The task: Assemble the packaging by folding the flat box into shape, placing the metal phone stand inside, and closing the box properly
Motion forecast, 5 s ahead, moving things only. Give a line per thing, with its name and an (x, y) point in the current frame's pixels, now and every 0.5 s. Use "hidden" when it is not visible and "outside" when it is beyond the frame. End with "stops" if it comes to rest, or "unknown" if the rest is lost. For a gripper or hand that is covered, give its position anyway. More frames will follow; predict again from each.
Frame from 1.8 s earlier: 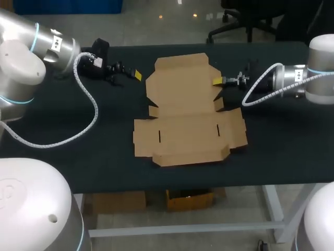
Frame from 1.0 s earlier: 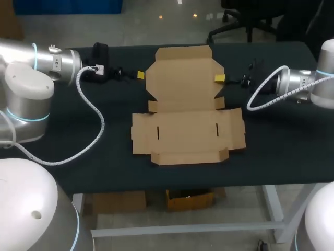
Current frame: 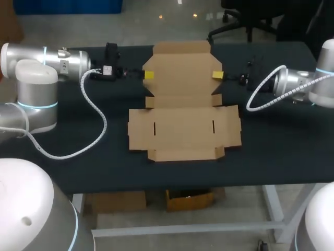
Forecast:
brown cardboard box: (184, 103) (182, 101) (181, 99) (180, 98) (180, 98) (180, 97) (180, 96) (180, 91) (182, 85) (184, 78) (185, 73)
robot's left gripper: (146, 73) (152, 73) (158, 72) (161, 72) (162, 72) (162, 72) (162, 72) (162, 67) (164, 61) (167, 53) (168, 48)
robot's right gripper: (217, 75) (215, 74) (214, 71) (213, 70) (212, 70) (213, 70) (213, 70) (223, 69) (235, 74) (239, 80) (241, 87)

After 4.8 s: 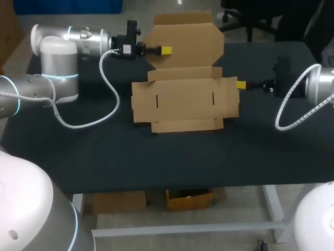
brown cardboard box: (185, 73) (185, 73) (186, 72) (187, 73) (189, 73) (190, 74) (190, 75) (190, 77) stops
robot's left gripper: (167, 49) (168, 48) (168, 48) (172, 46) (172, 46) (174, 50) (175, 53) (174, 56) stops
robot's right gripper: (241, 85) (240, 86) (237, 88) (250, 100) (254, 108) (251, 114) (247, 118) (246, 120) (238, 123) (235, 122) (222, 123)

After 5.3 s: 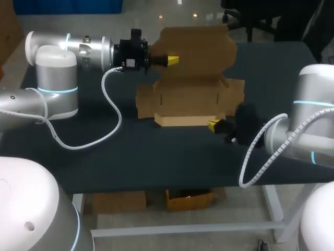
brown cardboard box: (190, 78) (190, 78) (190, 78) (190, 78) (190, 78) (190, 78) (190, 78) (190, 78) (191, 80) (191, 83) (192, 85)
robot's left gripper: (174, 58) (174, 58) (174, 58) (174, 58) (174, 58) (174, 58) (174, 58) (174, 58) (174, 60) (174, 66) (173, 72)
robot's right gripper: (214, 124) (203, 124) (193, 122) (189, 123) stops

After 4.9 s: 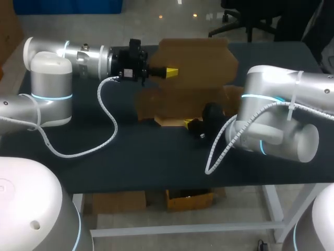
robot's left gripper: (173, 70) (175, 74) (176, 77) stops
robot's right gripper: (189, 123) (189, 123) (189, 123) (189, 123) (189, 123) (189, 123) (189, 123) (189, 123) (190, 124) (197, 129) (206, 137)

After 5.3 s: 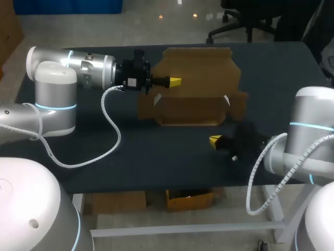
robot's right gripper: (215, 140) (235, 140) (249, 136) (258, 129) (260, 122) (254, 112) (245, 105) (242, 104) (240, 105) (240, 107) (239, 109)

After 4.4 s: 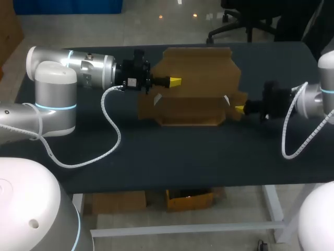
robot's right gripper: (240, 107) (239, 109) (237, 110) (237, 111) (234, 112) (232, 113) (230, 115) (232, 119) (231, 119) (226, 117) (224, 119)

